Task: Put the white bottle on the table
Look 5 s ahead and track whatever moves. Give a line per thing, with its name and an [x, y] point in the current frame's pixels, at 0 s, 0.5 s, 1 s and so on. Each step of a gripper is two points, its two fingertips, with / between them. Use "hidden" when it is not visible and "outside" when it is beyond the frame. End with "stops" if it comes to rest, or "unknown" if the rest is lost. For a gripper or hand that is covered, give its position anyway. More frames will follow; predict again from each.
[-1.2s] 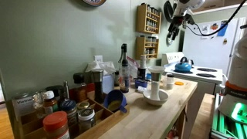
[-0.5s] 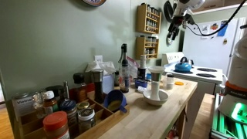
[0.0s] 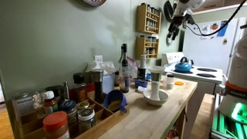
white bottle: [143, 62] [143, 62] [143, 62] [143, 62] [143, 62] [143, 62] [143, 62] [143, 62] [143, 62] [145, 61] [151, 59]
gripper: [173, 40]/[169, 38] [164, 37]/[162, 36] [163, 36]/[161, 35] [157, 41]/[153, 41] [153, 48]/[149, 49] [153, 50]/[148, 51] [150, 54]/[145, 55] [148, 56]/[142, 58] [145, 58]/[142, 59] [146, 57]/[143, 58] [154, 56]/[152, 57]

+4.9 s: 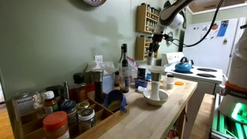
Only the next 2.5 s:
white bottle: [151, 59] [155, 63] [157, 69] [157, 70] hidden hidden
gripper: [152, 56]/[150, 56] [156, 61]/[155, 62] [158, 69]/[156, 70] [157, 69]/[155, 70] [159, 72]/[156, 73] [158, 74]/[156, 76]

